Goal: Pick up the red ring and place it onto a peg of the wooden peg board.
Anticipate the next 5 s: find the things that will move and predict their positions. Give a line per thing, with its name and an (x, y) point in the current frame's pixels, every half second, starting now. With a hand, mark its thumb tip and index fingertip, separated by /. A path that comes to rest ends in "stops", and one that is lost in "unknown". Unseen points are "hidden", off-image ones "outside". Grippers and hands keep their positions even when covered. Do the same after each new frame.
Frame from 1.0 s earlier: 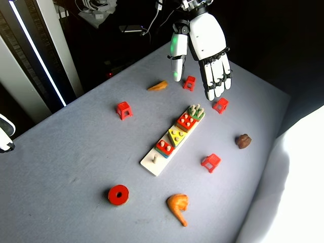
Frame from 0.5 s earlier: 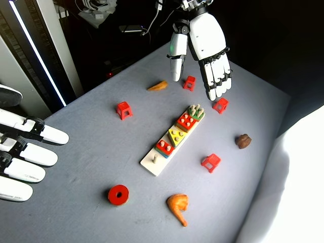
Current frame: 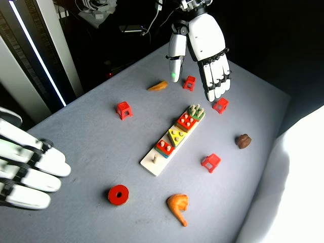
left robot hand: (20, 121)/(68, 171) (103, 197)/(134, 214) (109, 196)/(140, 207) (115, 194)/(145, 199) (112, 195)/(141, 201) (111, 194)/(136, 199) (108, 193)/(131, 197) (109, 193)/(130, 197) (110, 193)/(131, 197) (112, 192)/(134, 196) (115, 191)/(137, 196)

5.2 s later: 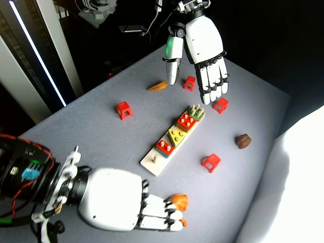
left robot hand: (115, 191)/(138, 195) (133, 170)/(156, 173) (148, 152)/(171, 156) (147, 151)/(170, 154) (145, 155)/(167, 157) (143, 158)/(166, 162) (137, 160)/(166, 168) (130, 162)/(166, 174) (99, 156)/(120, 176) (56, 151)/(54, 177) (34, 168)/(31, 188)

